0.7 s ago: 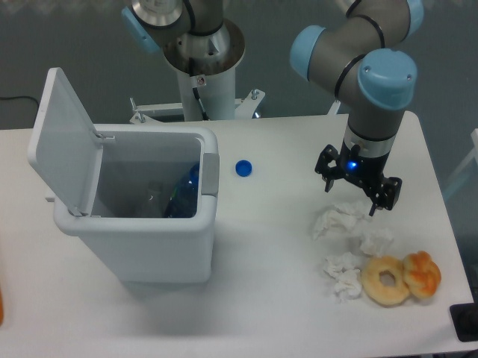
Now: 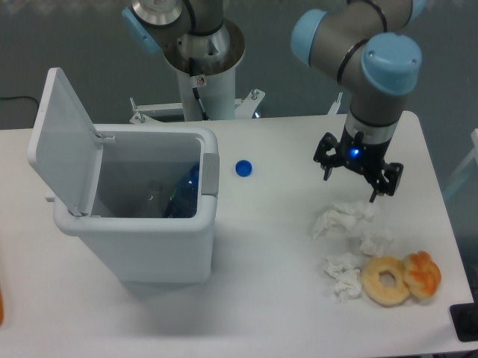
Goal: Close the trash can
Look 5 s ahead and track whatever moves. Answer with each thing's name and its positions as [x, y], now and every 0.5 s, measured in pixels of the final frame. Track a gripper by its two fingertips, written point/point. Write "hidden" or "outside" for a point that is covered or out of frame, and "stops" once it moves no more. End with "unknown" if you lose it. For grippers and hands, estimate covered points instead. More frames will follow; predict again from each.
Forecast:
white trash can lid: [66, 143] [66, 143] [66, 143] [66, 143] [66, 143] [66, 143] [66, 143] [66, 143] [72, 144] [84, 145] [114, 157]
gripper: [370, 200]/[327, 179] [366, 186]/[318, 176] [337, 176]/[286, 175] [272, 158]/[214, 159] [212, 123]/[149, 118] [134, 94]/[61, 79] [98, 93]/[24, 74] [97, 103]/[27, 87] [111, 108]/[43, 96] [148, 117]/[81, 111] [196, 132]/[134, 131]

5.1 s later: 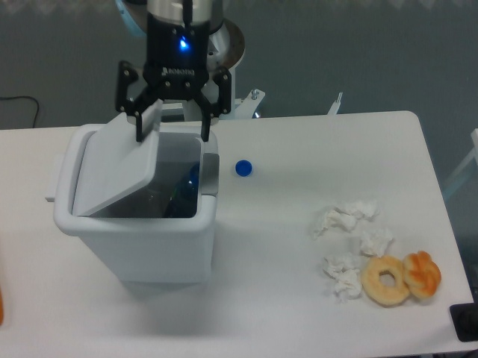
white trash can lid: [117, 162] [130, 169] [135, 174] stops
gripper: [204, 138]/[143, 138] [222, 157]/[166, 158] [236, 169]/[183, 171] [235, 175]/[183, 177] [235, 177]/[183, 179] [236, 177]/[183, 179] [235, 178]/[183, 180] [238, 177]/[186, 178] [264, 173]/[209, 173] [351, 185]/[298, 174] [405, 202]/[360, 184]

